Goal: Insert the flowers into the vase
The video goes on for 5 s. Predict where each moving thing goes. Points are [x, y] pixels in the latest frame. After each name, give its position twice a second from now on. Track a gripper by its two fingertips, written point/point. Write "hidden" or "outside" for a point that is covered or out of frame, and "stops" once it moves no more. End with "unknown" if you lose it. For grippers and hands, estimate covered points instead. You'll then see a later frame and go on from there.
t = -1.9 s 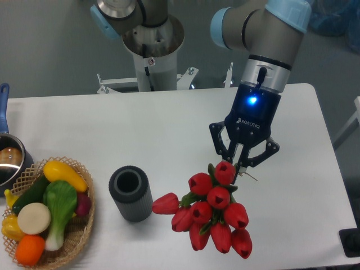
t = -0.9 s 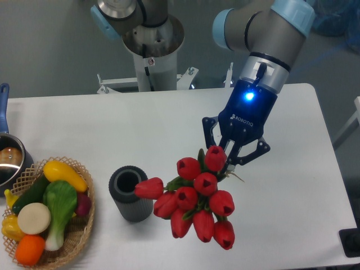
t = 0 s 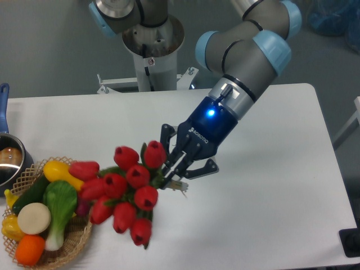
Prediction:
red tulip bouquet: [127, 188] [119, 142] [125, 116] [128, 101] [122, 109] [112, 124] [106, 128] [101, 132] [102, 141] [103, 151] [105, 157]
gripper: [159, 188]/[153, 182] [141, 164]/[136, 158] [145, 138]/[141, 132] [139, 134]/[135, 129] [135, 141]/[131, 135] [128, 153]/[124, 147] [121, 153]/[117, 147] [115, 154]/[112, 149] [117, 165]/[113, 159] [118, 169]/[114, 163] [119, 173]/[116, 167]

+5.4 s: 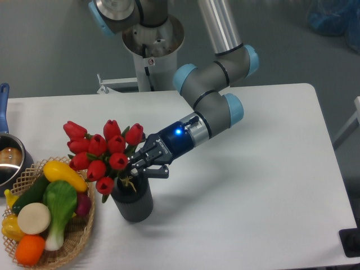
red tulip bouquet: [107, 160] [110, 160] [112, 163] [114, 165] [114, 166] [114, 167] [114, 168] [114, 169] [114, 169] [113, 172] [111, 174]
gripper: [121, 175]/[118, 170] [124, 176]/[121, 171] [126, 178]/[123, 172] [127, 179]/[124, 174] [129, 181]/[125, 176] stops

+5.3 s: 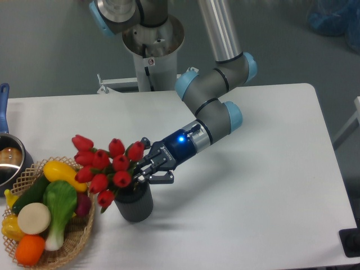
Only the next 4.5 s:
gripper: [129, 183]/[124, 175] [130, 184]/[124, 174] [143, 188]/[127, 165] [153, 176]/[132, 151] [186, 180]/[163, 157] [212, 172]/[188, 152] [262, 143]/[232, 130] [281, 113]/[246, 106] [282, 105]/[245, 101] [288, 90]/[253, 84]

